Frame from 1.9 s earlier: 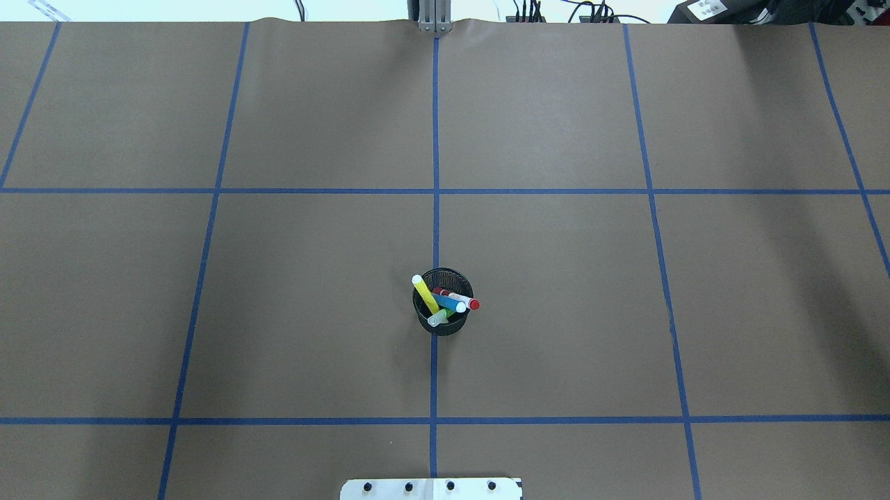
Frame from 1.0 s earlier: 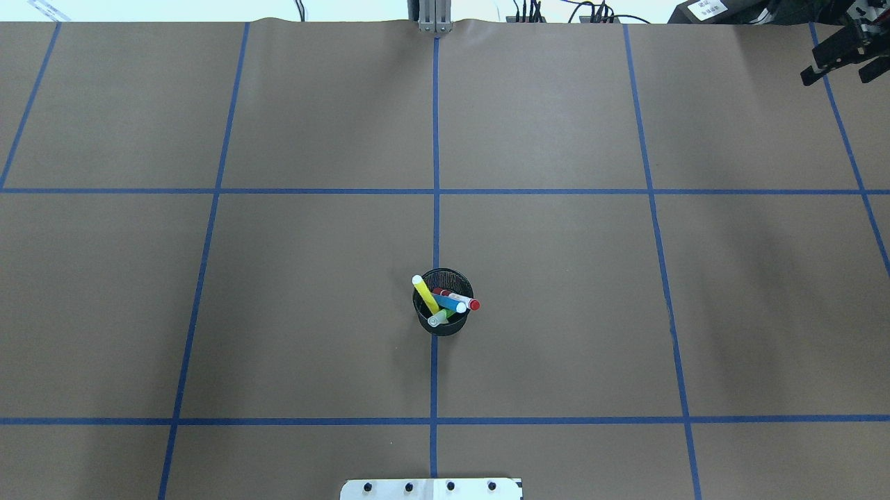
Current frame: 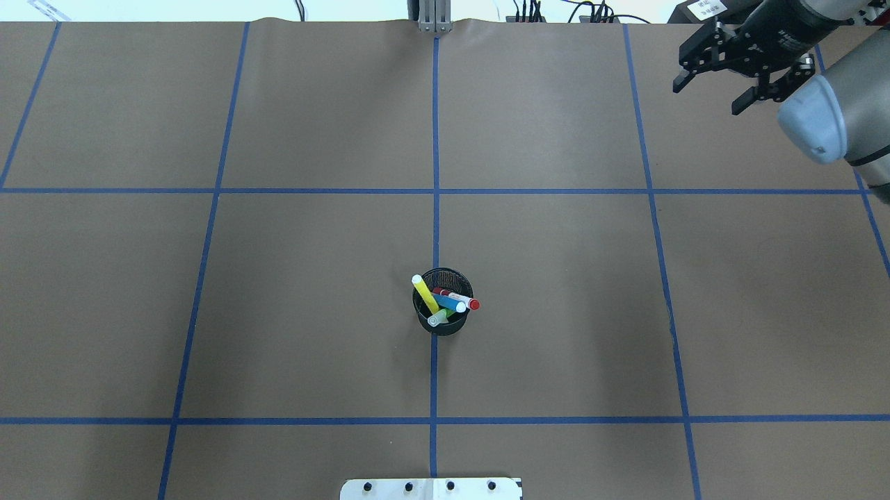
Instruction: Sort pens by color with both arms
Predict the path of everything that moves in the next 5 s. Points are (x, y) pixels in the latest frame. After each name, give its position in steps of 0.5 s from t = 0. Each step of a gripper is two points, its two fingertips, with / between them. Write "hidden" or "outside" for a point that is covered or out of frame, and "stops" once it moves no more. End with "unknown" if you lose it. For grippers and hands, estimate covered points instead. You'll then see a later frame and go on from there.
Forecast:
robot's right gripper: (671, 92)/(725, 112) (601, 127)/(654, 154) (548, 148)/(597, 182) (496, 168)/(543, 209) (461, 197)/(508, 240) (457, 215)/(501, 262) (455, 243)/(495, 293) (446, 260)/(484, 313) (442, 271)/(475, 325) (441, 283)/(467, 332) (437, 294)/(460, 336)

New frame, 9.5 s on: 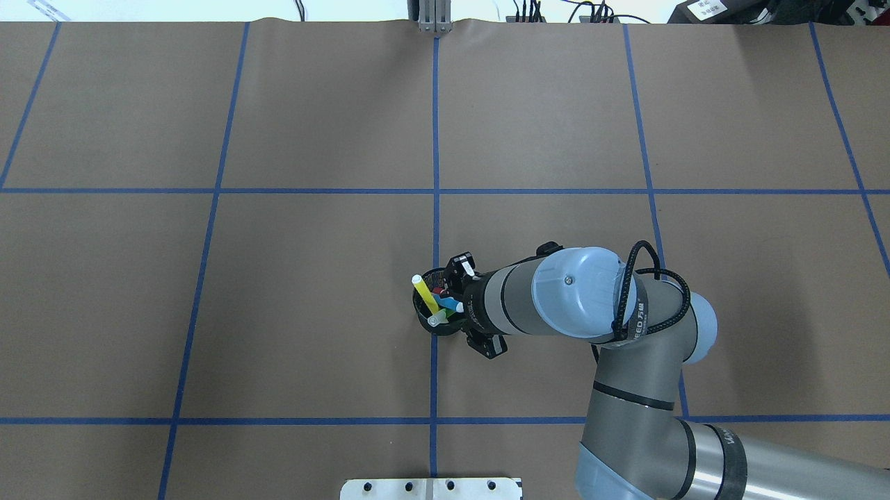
blue pen: (449, 303) (449, 304) (449, 304) (448, 304) (448, 304) (448, 304) (453, 298) (460, 285) (480, 242) (500, 177) (522, 132)
robot's right gripper: (445, 294)/(456, 322) (447, 297)/(454, 317) (448, 298)/(454, 313) (449, 299)/(453, 310) (449, 299)/(454, 311) (448, 299)/(452, 311) (451, 294)/(455, 306) (473, 270)/(477, 283) (498, 223)/(503, 237) (513, 167)/(518, 182) (529, 124)/(537, 136)

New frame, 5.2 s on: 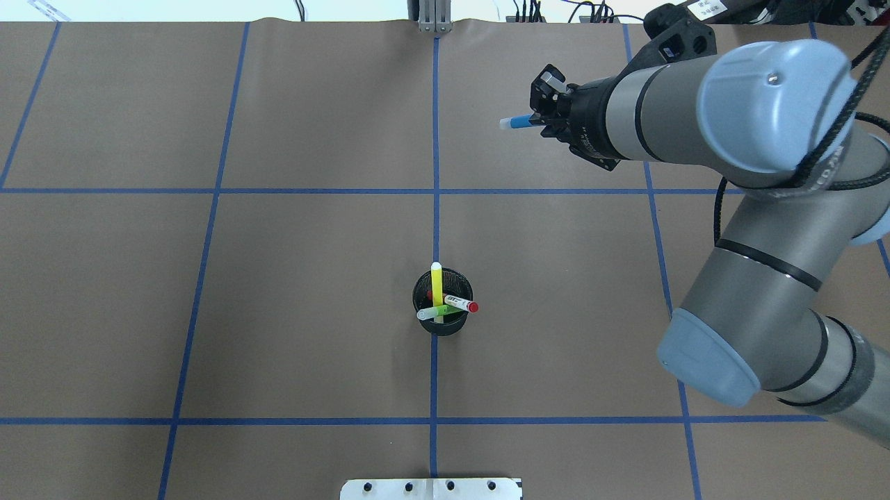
blue pen: (530, 121) hidden hidden hidden hidden hidden (487, 220) stops
robot's left gripper: outside outside outside outside outside outside outside outside outside/(42, 111) (149, 170)/(214, 132) (269, 171)/(334, 139)
robot's right gripper: (536, 118)/(545, 128) (540, 129)/(551, 133) (514, 150)/(525, 152) (508, 164)/(518, 165) (505, 178)/(516, 179) (498, 181)/(521, 182) (492, 176)/(547, 178) (525, 164)/(582, 165) (534, 159)/(591, 162) (552, 141)/(609, 144) (576, 139)/(632, 140)

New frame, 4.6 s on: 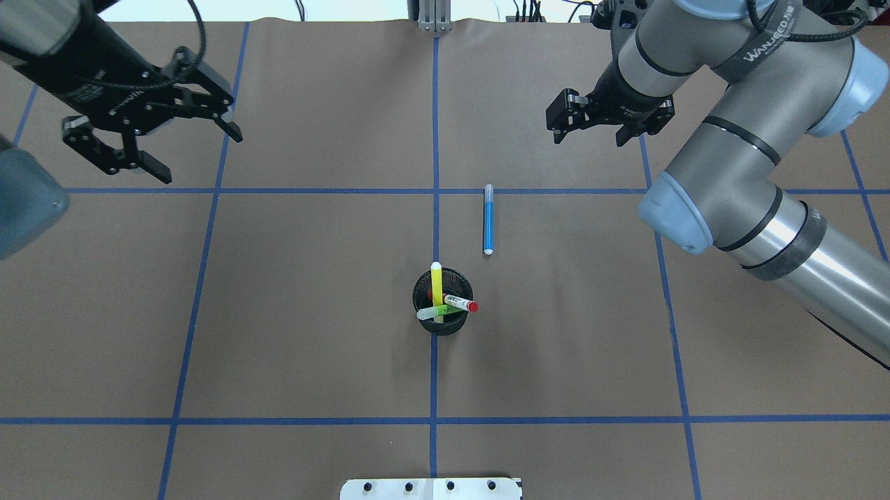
robot's left gripper: (183, 177)/(248, 140) (301, 165)/(365, 135) (369, 194)/(431, 173) (388, 239)/(449, 221) (409, 277)/(468, 255) (426, 284)/(480, 257) (435, 293)/(484, 266) (447, 311)/(495, 284) (450, 314)/(490, 291) stops
robot's right gripper: (560, 138)/(617, 140) (580, 143)/(636, 142) (587, 149)/(642, 146) (585, 161)/(639, 157) (582, 162)/(637, 158) (583, 162)/(637, 159) (580, 168)/(634, 164) stops

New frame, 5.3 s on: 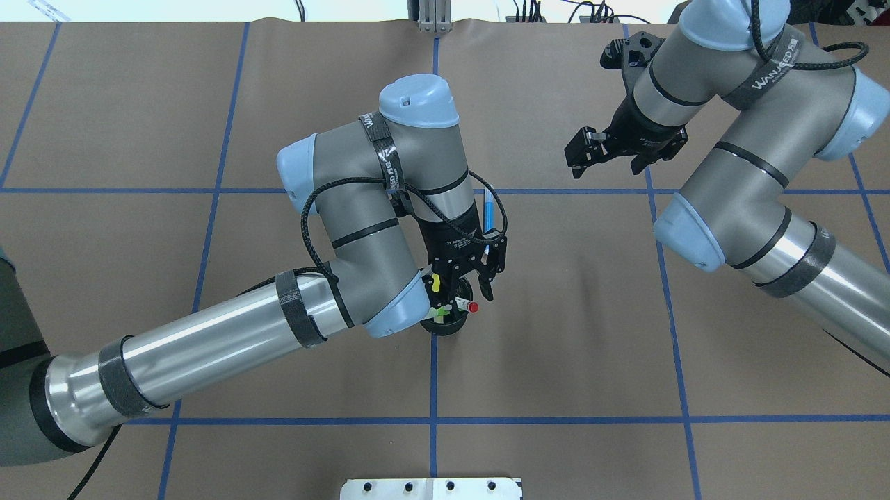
red-capped white marker: (458, 303) (458, 303) (458, 303) (458, 304) (459, 307) (466, 310) (476, 301) (449, 228) (422, 172) (420, 145) (423, 142)
robot's left gripper: (457, 315)/(487, 298) (458, 316)/(483, 302) (458, 317)/(478, 306) (460, 318)/(476, 308) (464, 321)/(474, 315) (471, 329)/(482, 322) (480, 321)/(493, 314) (455, 246)/(468, 239) (428, 187)/(440, 183) (424, 154)/(435, 151) (436, 161)/(446, 159)

